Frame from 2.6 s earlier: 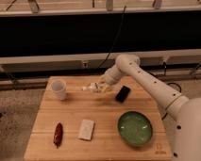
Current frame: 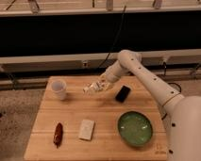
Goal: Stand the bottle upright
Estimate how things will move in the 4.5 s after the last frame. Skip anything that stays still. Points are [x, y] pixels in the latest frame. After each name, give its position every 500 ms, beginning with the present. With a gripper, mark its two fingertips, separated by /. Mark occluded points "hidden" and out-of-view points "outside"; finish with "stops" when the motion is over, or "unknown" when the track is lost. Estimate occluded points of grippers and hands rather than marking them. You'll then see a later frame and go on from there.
clear plastic bottle: [96, 86] [96, 87] [100, 89] [100, 92] [101, 95] [101, 98] [103, 98] [103, 98] stops
robot's right gripper: [101, 88]/[100, 86] [101, 88]/[101, 87] [105, 91]/[105, 90] [108, 92]/[108, 91] [105, 95]/[106, 94] [103, 100]/[103, 99] [103, 102]/[104, 98] [102, 108]/[105, 93] [103, 110]/[106, 92] [109, 108]/[113, 90]

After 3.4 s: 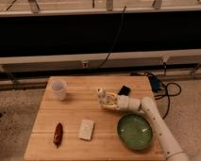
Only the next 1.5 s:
robot's right gripper: [102, 107]/[105, 94] [102, 110]/[106, 92] [109, 108]/[112, 90] [109, 108]/[113, 90]

